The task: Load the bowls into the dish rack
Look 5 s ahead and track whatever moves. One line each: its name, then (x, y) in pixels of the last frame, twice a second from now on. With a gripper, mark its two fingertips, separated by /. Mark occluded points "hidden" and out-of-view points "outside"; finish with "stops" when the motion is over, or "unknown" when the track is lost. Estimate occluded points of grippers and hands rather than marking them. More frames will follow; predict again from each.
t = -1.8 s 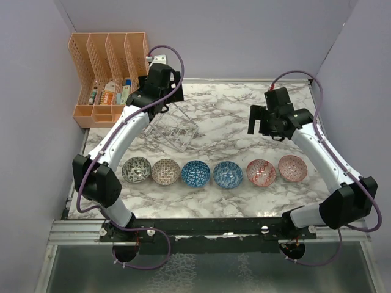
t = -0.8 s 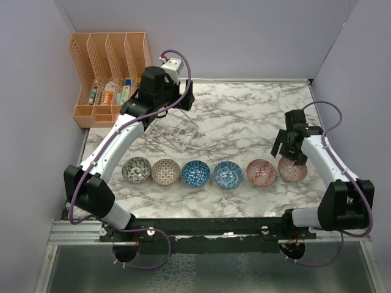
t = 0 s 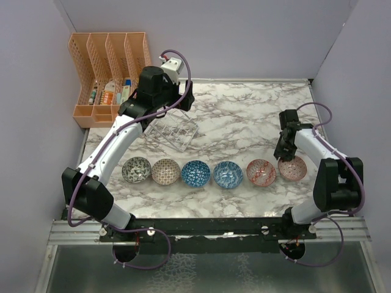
pink speckled bowl: (293, 168) (275, 141) (253, 118) (221, 120) (194, 123) (189, 122) (184, 122) (181, 126) stops
robot's left gripper: (173, 92)/(193, 99) (171, 90)/(192, 97) (163, 84)/(186, 87) (160, 87)/(184, 88) (162, 93)/(185, 94) (162, 97)/(185, 98) (163, 100)/(185, 101) stops
robot's right gripper: (279, 159)/(284, 161) (280, 149)/(281, 149) (252, 109)/(253, 109) (214, 111)/(214, 112) (200, 116)/(200, 117) (196, 109)/(195, 110) (190, 115)/(190, 116) (188, 120)/(188, 121) (187, 120)/(187, 121) (188, 123)/(186, 128) (191, 121)/(189, 130)

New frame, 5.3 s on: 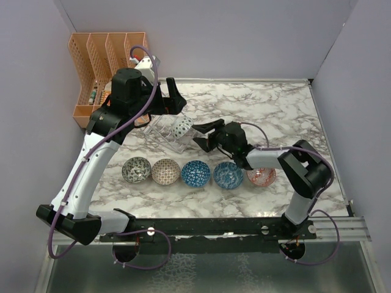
red patterned bowl: (261, 173) (261, 173) (261, 173) (261, 173) (259, 161) (231, 125) (191, 98) (175, 110) (175, 112) (175, 118) (175, 122)
robot's left gripper: (164, 101)/(186, 102) (160, 99)/(183, 101) (162, 108)/(184, 110) (162, 108)/(184, 111) (162, 108)/(184, 111) (156, 93)/(179, 96) (154, 87)/(178, 90) (154, 89)/(178, 92) stops
robot's right gripper: (193, 127)/(194, 138) (222, 129)/(232, 138) (255, 163)/(267, 168) (248, 165)/(258, 169) (251, 164)/(252, 164) (223, 115)/(224, 116) (195, 93)/(195, 94) (181, 103)/(180, 103) (181, 105)/(181, 105) (180, 113)/(179, 114) (179, 116)/(178, 118)

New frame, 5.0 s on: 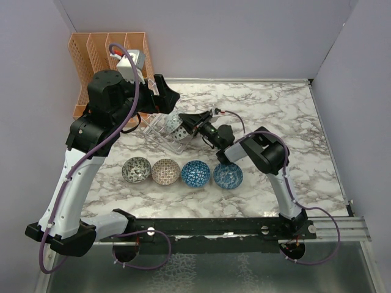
light blue floral bowl: (228, 175) (228, 175) (228, 175) (228, 175) (228, 175) (228, 175) (228, 175) (228, 175) (230, 169) (214, 137) (189, 102)
robot's left gripper: (155, 92)/(179, 95) (155, 92)/(178, 95) (154, 92)/(178, 95) (154, 92)/(178, 95) (153, 92)/(177, 95) (152, 96)/(176, 99) (153, 98)/(177, 101) (154, 99)/(178, 102) (153, 99)/(177, 102) (152, 97)/(176, 101) (141, 82)/(167, 86)
robot's right gripper: (179, 115)/(178, 118) (179, 114)/(177, 119) (179, 115)/(178, 122) (183, 118)/(183, 126) (190, 117)/(193, 126) (216, 145)/(225, 149) (218, 162)/(227, 165) (214, 169)/(223, 172) (219, 164)/(220, 165) (212, 138)/(214, 138) (187, 93)/(187, 94)

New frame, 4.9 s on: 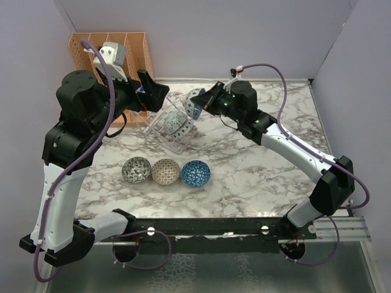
light blue floral bowl: (194, 103) (170, 96) (169, 98) (168, 104) (168, 109) (167, 114) (168, 114) stops
robot's right gripper: (192, 100)/(193, 100) (174, 90)/(174, 91) (172, 93)/(172, 94) (170, 104)/(170, 104) (171, 107)/(171, 108) (172, 109)/(172, 110) (171, 115)/(171, 118) (173, 117)/(172, 122) (176, 119)/(176, 124) (179, 120)/(186, 126) (188, 172)/(199, 168)

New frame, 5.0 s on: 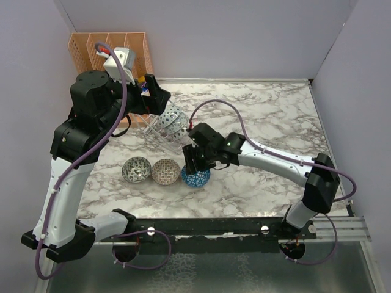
dark blue geometric bowl: (195, 173) (195, 173) (195, 173) (199, 170) (197, 161) (178, 119) (162, 103) (158, 98) (159, 102) (161, 107) (161, 107)
robot's left gripper: (143, 89)/(169, 93) (143, 91)/(169, 96) (141, 92)/(167, 96) (141, 93)/(167, 98) (140, 93)/(166, 98) (135, 87)/(163, 91) (136, 88)/(164, 92) (136, 90)/(163, 95) stops
robot's right gripper: (187, 171)/(198, 168) (185, 182)/(193, 174) (185, 188)/(192, 180) (190, 180)/(191, 179) (185, 166)/(186, 166) (174, 116)/(175, 116) (160, 98)/(160, 99) (161, 90)/(161, 91) (162, 96)/(162, 97) (165, 100)/(165, 101) (165, 100)/(164, 103)

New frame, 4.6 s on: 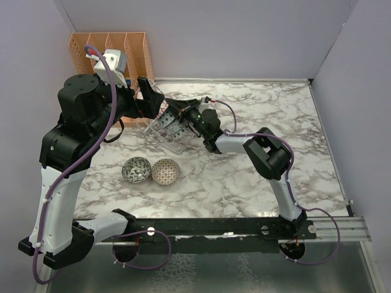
brown lattice bowl: (166, 172) (166, 172) (166, 172) (166, 172) (166, 172) (166, 172) (166, 172) hidden hidden (167, 164) (158, 150)
robot's left gripper: (136, 91)/(163, 95) (136, 91)/(163, 96) (136, 91)/(163, 96) (136, 91)/(163, 96) (136, 91)/(163, 96) (131, 89)/(159, 93) (129, 89)/(157, 93) (124, 89)/(153, 92) (123, 90)/(152, 93) (119, 89)/(149, 92) (116, 87)/(146, 90)
robot's right gripper: (165, 100)/(165, 101) (165, 101)/(164, 104) (168, 104)/(166, 110) (172, 109)/(171, 116) (172, 112)/(177, 119) (149, 158)/(164, 150) (151, 192)/(161, 178) (157, 191)/(162, 182) (161, 187)/(162, 184) (156, 170)/(156, 169) (151, 149)/(152, 149)

